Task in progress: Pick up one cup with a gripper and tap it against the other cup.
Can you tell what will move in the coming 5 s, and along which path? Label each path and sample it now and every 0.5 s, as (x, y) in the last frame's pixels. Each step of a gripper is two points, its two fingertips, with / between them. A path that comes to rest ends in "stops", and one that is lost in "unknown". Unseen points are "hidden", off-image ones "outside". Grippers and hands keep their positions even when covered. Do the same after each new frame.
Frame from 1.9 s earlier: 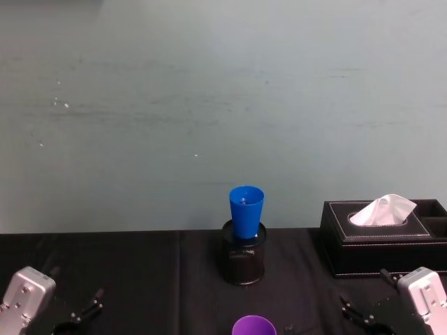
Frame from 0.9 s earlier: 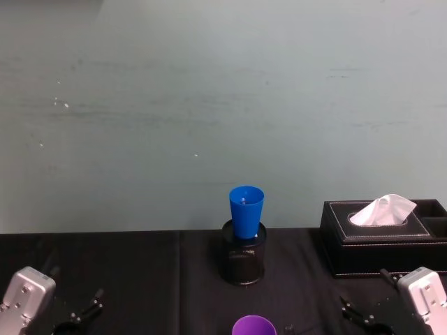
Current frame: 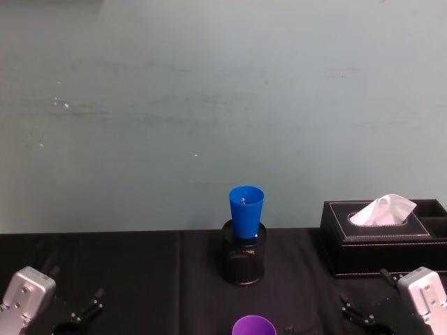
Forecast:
robot's right gripper: (342, 295)/(381, 272) (342, 291)/(381, 268) (344, 282)/(383, 259) (324, 314)/(354, 283) outside/(305, 320) outside/(288, 333) outside/(278, 327) outside/(262, 320) outside/(256, 316) outside/(254, 319) outside/(254, 320)

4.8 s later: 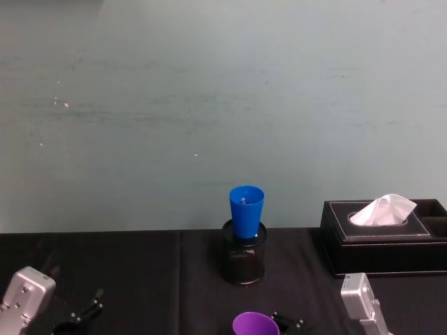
purple plastic cup: (255, 334) (256, 334) (262, 321) (258, 299) (257, 287) (256, 282) stops
robot's right gripper: outside/(253, 320) outside/(254, 320) (246, 326)/(261, 299) (241, 302)/(258, 273) (240, 291)/(256, 262) (238, 285)/(255, 256) stops

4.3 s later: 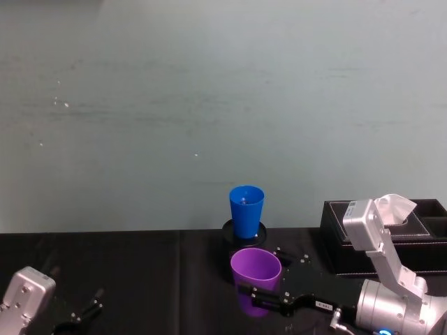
purple plastic cup: (256, 281) (256, 281) (256, 281) (256, 281) (256, 281) (256, 281) (257, 276) (262, 255) (265, 235) (262, 224) (256, 218)
robot's right gripper: (238, 285)/(255, 256) (238, 285)/(255, 256) (238, 285)/(255, 256) (238, 285)/(255, 256) (238, 285)/(255, 256) (238, 285)/(255, 256) (239, 286)/(255, 257) (243, 255)/(262, 232) (247, 230)/(269, 212) (246, 220)/(269, 205) (238, 214)/(260, 199)

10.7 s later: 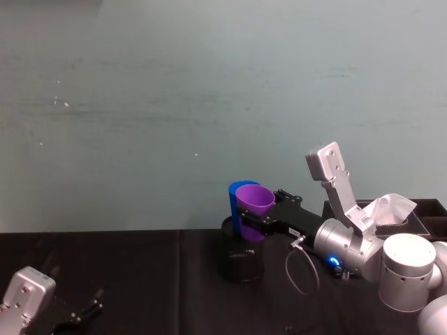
purple plastic cup: (254, 212) (254, 212) (254, 212) (253, 221) (249, 238) (248, 255) (247, 272) (247, 285) stops
robot's right gripper: (237, 208)/(260, 193) (237, 208)/(260, 193) (237, 208)/(260, 193) (236, 216)/(258, 200) (230, 234)/(252, 216) (227, 259)/(251, 237) (225, 282)/(249, 258) (226, 286)/(250, 261) stops

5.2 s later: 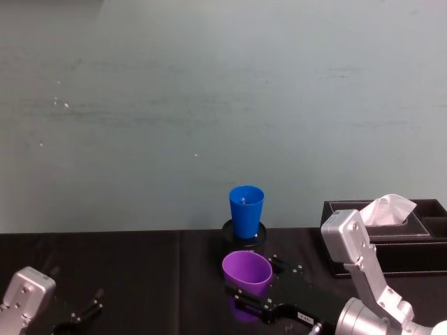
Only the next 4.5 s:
purple plastic cup: (247, 285) (247, 285) (247, 285) (247, 285) (247, 285) (248, 287) (251, 294) (256, 304) (260, 314) (265, 325)
robot's right gripper: (226, 285)/(250, 260) (226, 285)/(250, 260) (226, 285)/(250, 260) (226, 285)/(250, 260) (226, 285)/(250, 260) (226, 285)/(250, 260) (232, 294)/(256, 269) (237, 305)/(261, 280) (246, 320)/(269, 296) (248, 327)/(271, 303)

